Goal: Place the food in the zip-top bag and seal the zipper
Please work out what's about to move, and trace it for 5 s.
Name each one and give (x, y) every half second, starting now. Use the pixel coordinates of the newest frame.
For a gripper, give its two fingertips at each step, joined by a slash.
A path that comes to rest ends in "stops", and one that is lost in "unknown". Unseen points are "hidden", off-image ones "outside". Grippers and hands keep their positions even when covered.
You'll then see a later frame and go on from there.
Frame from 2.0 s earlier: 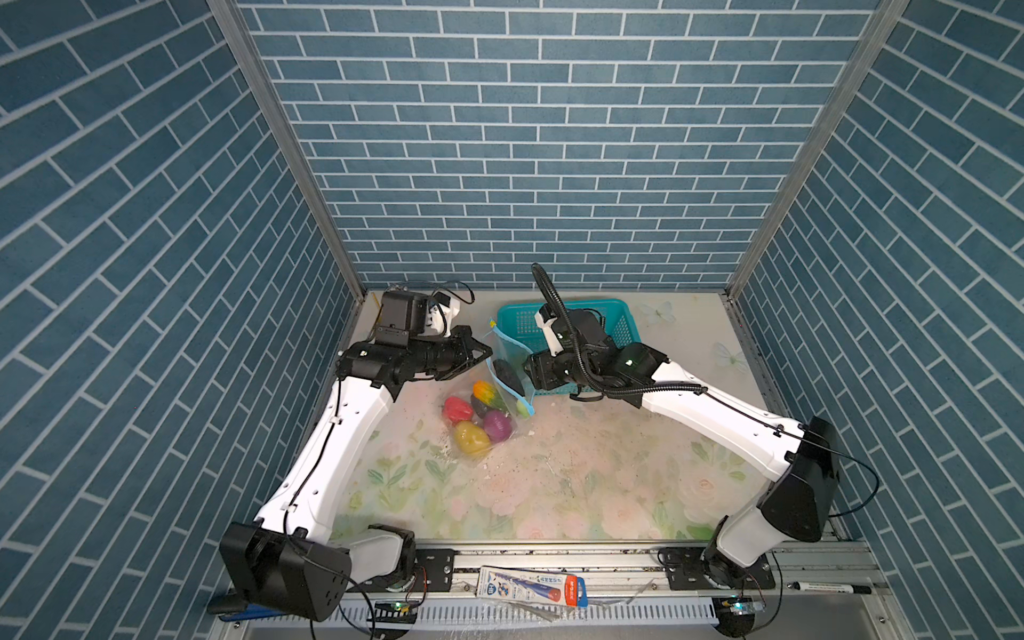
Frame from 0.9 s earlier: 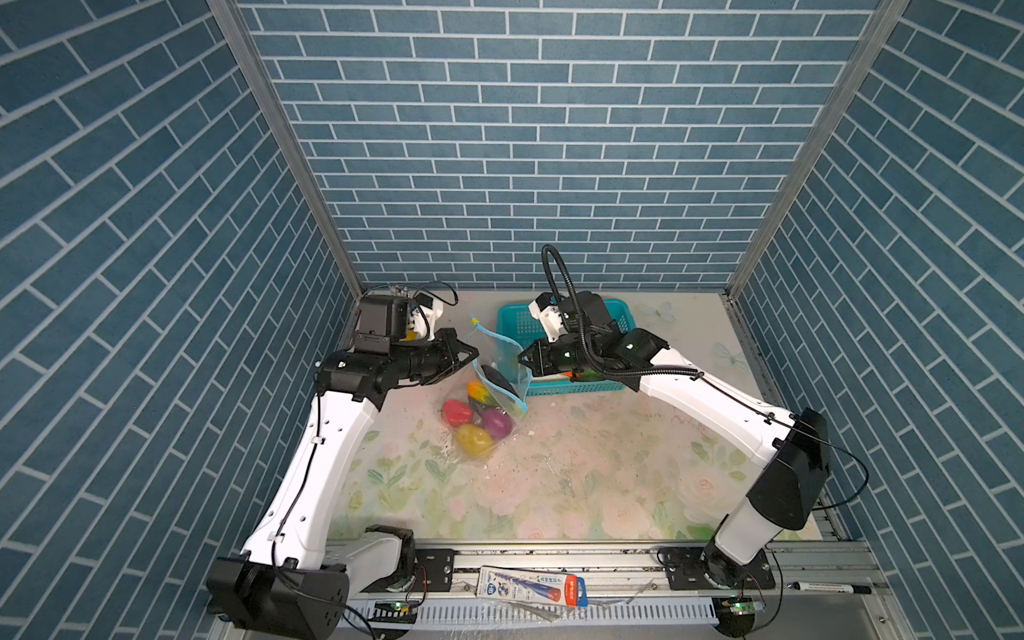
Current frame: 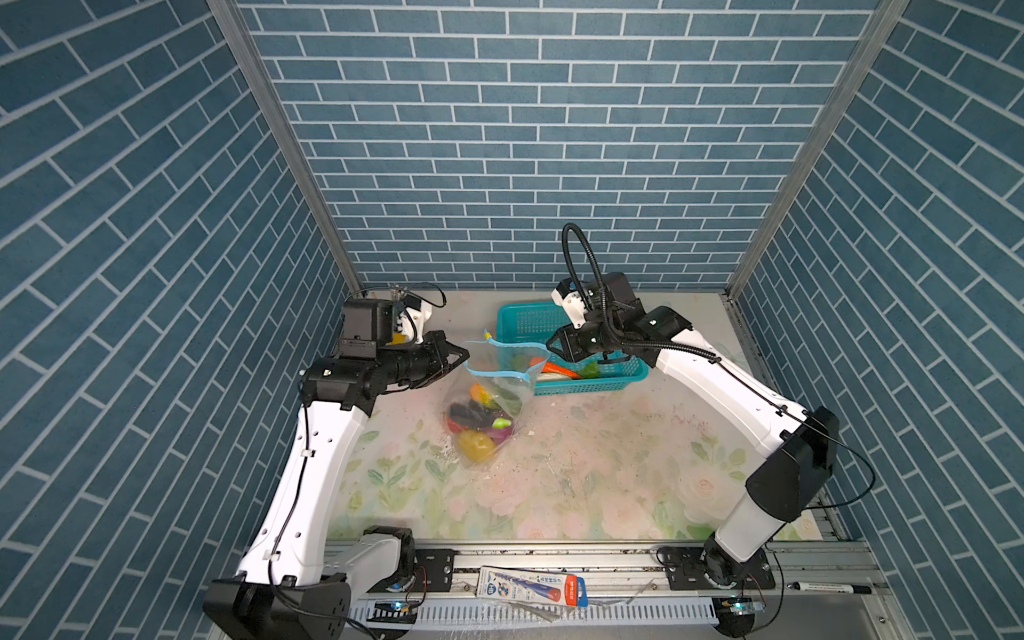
orange carrot with green leaves: (549, 368) (549, 368) (549, 368) (549, 368) (550, 366) (550, 363) (556, 352) (556, 317) (550, 308) (523, 322) (501, 335)
robot's right gripper: (548, 346)/(559, 341) (549, 347)/(562, 340) (545, 355)/(556, 346) (536, 363)/(549, 352) (536, 368)/(550, 355) (537, 363)/(546, 354) (542, 349)/(550, 341) (542, 306)/(554, 300) (534, 290)/(546, 285) (500, 317)/(508, 307) (485, 328)/(494, 318)

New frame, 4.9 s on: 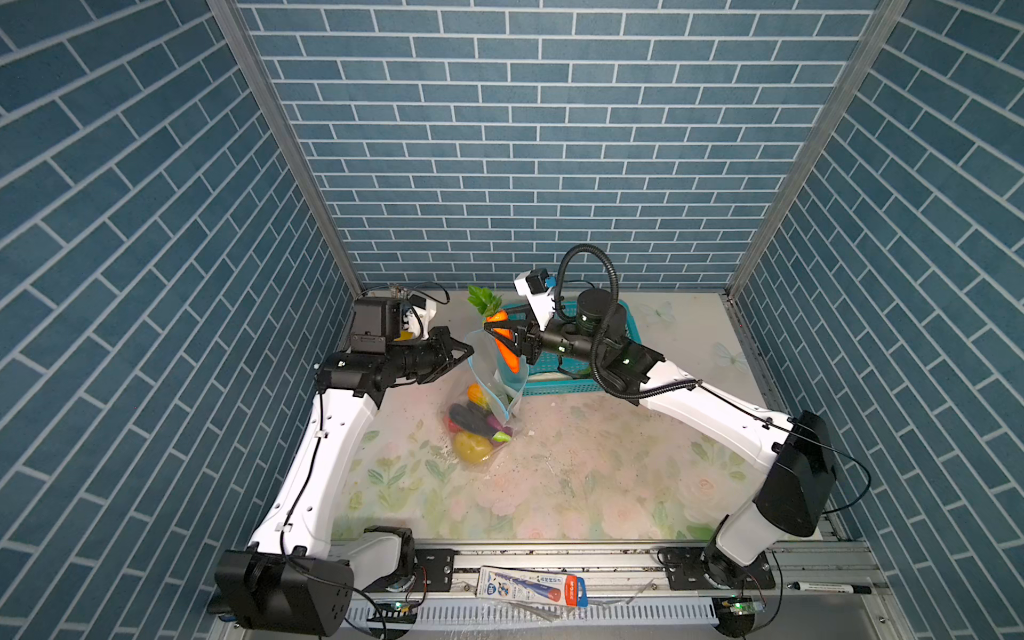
orange carrot with green leaves: (501, 333) (504, 347) (506, 349) (508, 351) (509, 352) (507, 363) (505, 381) (502, 398) stops
robot's right gripper: (486, 325)/(494, 315) (489, 340)/(497, 331) (492, 341)/(500, 332) (494, 344)/(502, 334) (494, 346)/(503, 338) (492, 350)/(505, 337) (495, 357)/(507, 344) (513, 360)/(528, 349) (530, 370)/(546, 358) (534, 367)/(551, 355) (538, 369)/(555, 357)

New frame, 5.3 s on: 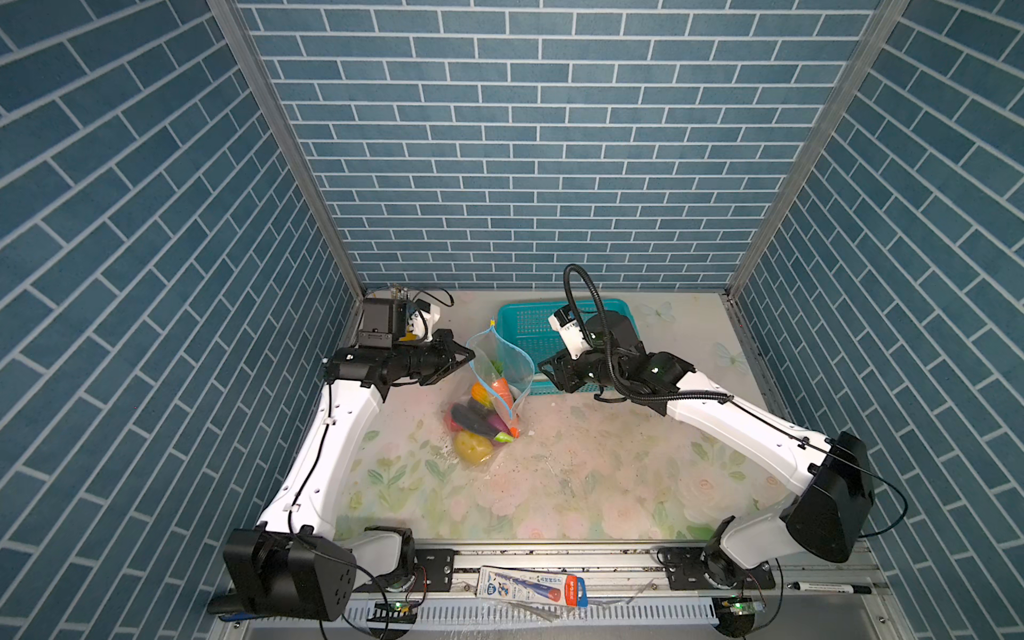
robot's right gripper: (540, 366)/(557, 356) (554, 355)/(572, 346) (574, 353)/(592, 348) (590, 353)/(612, 353) (601, 358)/(622, 361) (592, 369)/(613, 373) (584, 378)/(598, 382) (574, 371)/(590, 372) (568, 374)/(576, 365) (565, 381)/(569, 369) (562, 388)/(565, 374)

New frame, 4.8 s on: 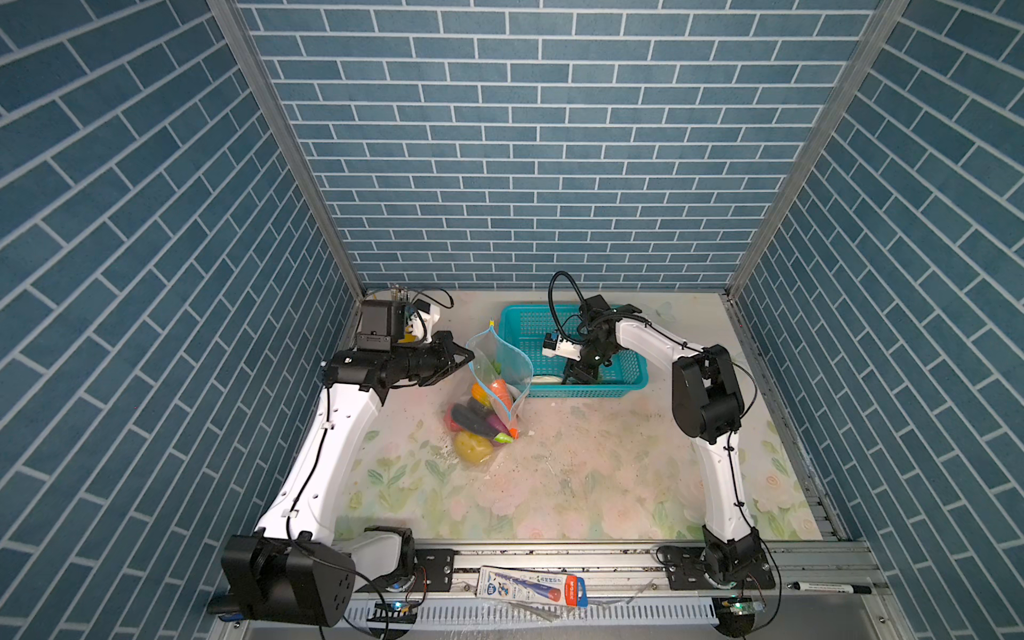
white radish with green leaves: (565, 378) (565, 376) (565, 375) (565, 374) (565, 374) (569, 369) (585, 362) (597, 363) (584, 362) (557, 364) (533, 372)
robot's right gripper: (563, 389)/(565, 376) (561, 388)/(563, 373) (557, 390)/(557, 372) (555, 391)/(555, 376) (555, 389)/(554, 376) (562, 381)/(562, 369) (584, 372)/(585, 358) (601, 369)/(602, 352) (590, 369)/(588, 350) (565, 362)/(561, 343) (552, 369)/(545, 349)

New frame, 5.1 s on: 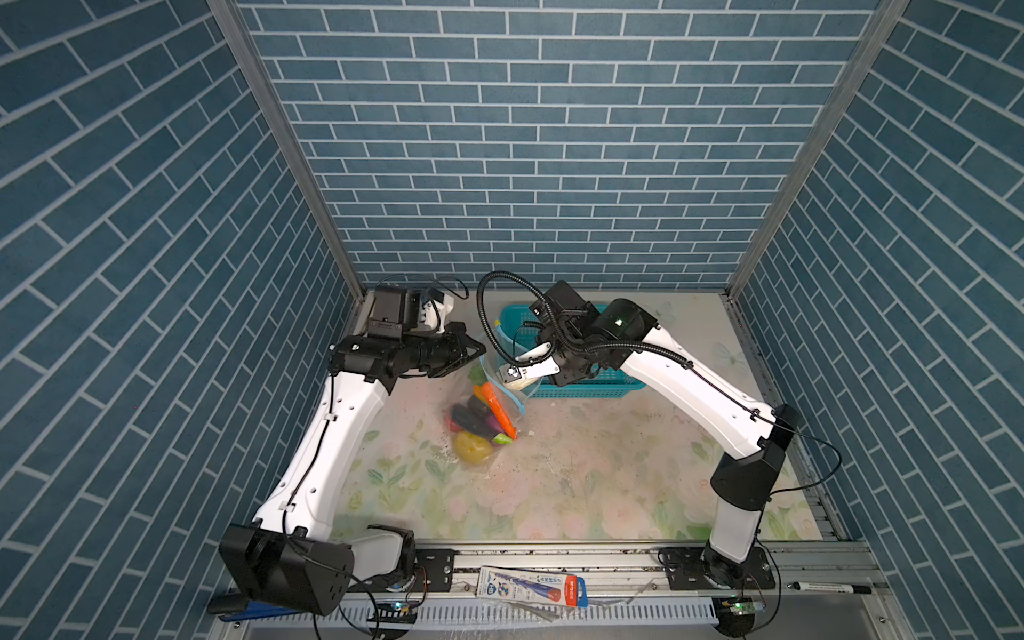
teal plastic basket: (571, 349) (571, 349) (571, 349) (571, 349) (571, 349) (571, 344) (571, 338) (569, 323) stops
robot's right gripper: (551, 371)/(543, 349) (544, 369)/(535, 345) (532, 348)/(530, 325) (551, 314)/(567, 298) (560, 366)/(578, 363) (554, 392)/(571, 391) (551, 389)/(568, 387) (547, 361)/(562, 359) (563, 355)/(578, 352) (569, 345)/(583, 346) (550, 368)/(561, 373)

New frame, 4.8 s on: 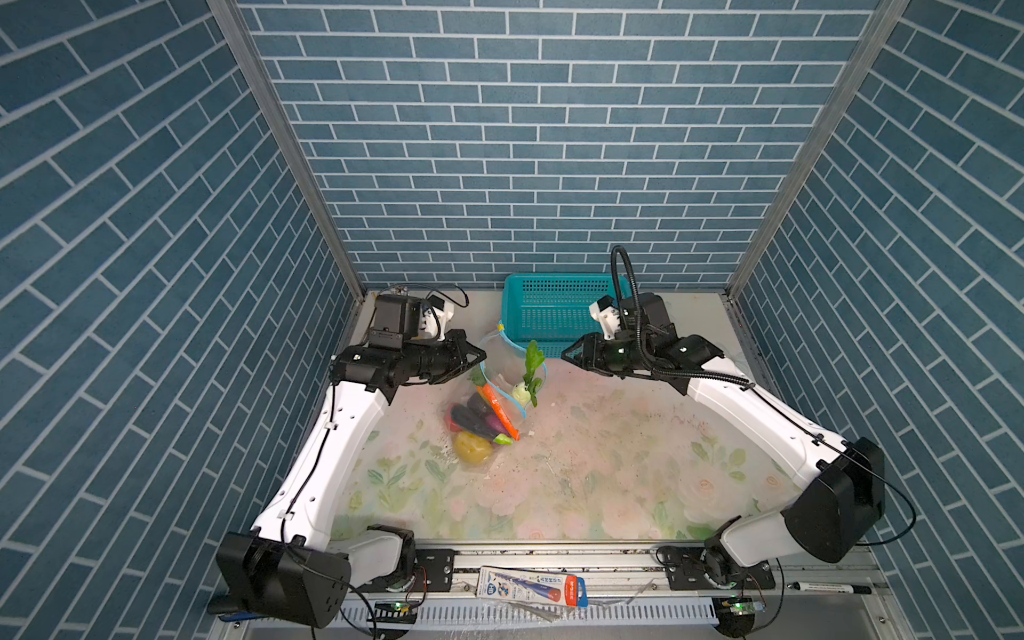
clear zip-top bag: (493, 398) (493, 398) (493, 398) (494, 398) (510, 389) (525, 378) (523, 381) (522, 384) stops
orange carrot with green leaves: (496, 406) (497, 406) (498, 406) (496, 406) (507, 405) (533, 403) (527, 403) (522, 403) (523, 406) stops
dark eggplant: (478, 422) (478, 422) (478, 422) (478, 422) (499, 419) (525, 411) (525, 414) (525, 418) stops
yellow potato: (472, 446) (472, 446) (472, 446) (472, 446) (500, 443) (536, 430) (538, 432) stops
robot's left gripper: (485, 354)/(485, 354) (485, 355)/(485, 355) (485, 355)/(485, 355) (485, 354)/(485, 354) (484, 346)/(484, 346) (483, 343)/(484, 343) (493, 343)/(493, 343) (503, 347)/(503, 347) (514, 349)/(514, 349) stops
robot's right gripper: (563, 355)/(574, 359) (547, 371)/(555, 375) (544, 377)/(545, 378) (545, 374)/(546, 374) (546, 352)/(546, 352) (550, 335)/(551, 335) (546, 329)/(546, 329) (524, 340)/(524, 340) (521, 343)/(521, 343) (521, 347)/(521, 347) (520, 345)/(530, 342)

